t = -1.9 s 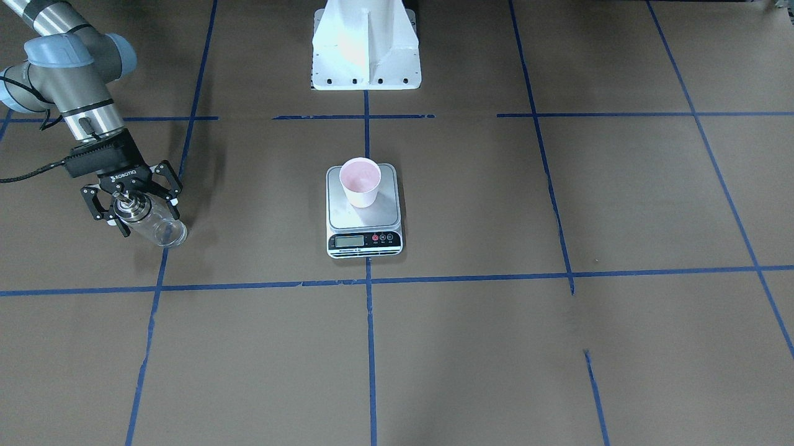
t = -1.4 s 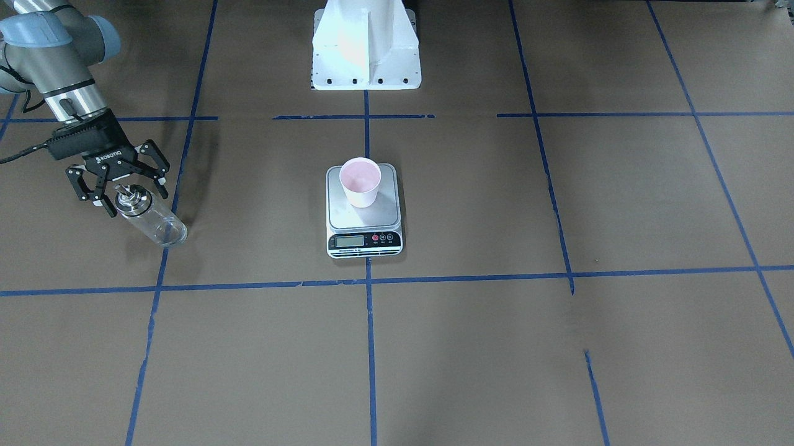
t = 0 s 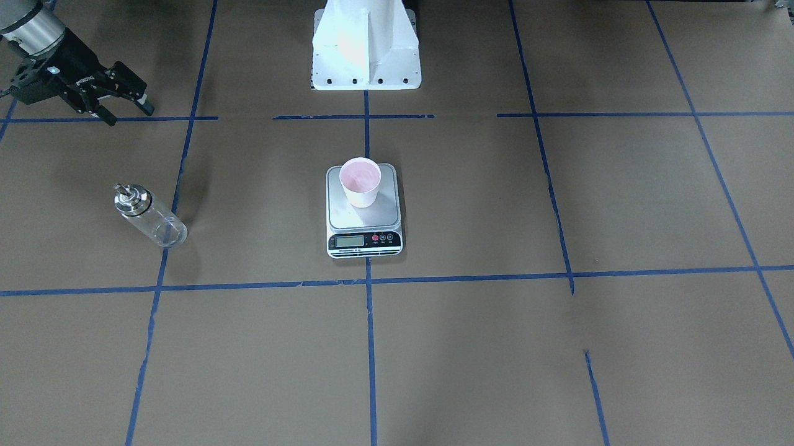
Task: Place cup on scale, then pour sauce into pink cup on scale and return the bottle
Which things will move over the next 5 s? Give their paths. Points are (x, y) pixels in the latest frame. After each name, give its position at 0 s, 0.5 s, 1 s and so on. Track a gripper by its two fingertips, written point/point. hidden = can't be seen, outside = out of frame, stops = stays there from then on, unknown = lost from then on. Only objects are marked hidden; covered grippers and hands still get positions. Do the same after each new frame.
robot's right gripper: (151, 113)/(116, 122) (141, 69)/(107, 78) (122, 57)/(90, 66) (93, 76)/(61, 85) (2, 138)/outside outside outside outside outside outside outside

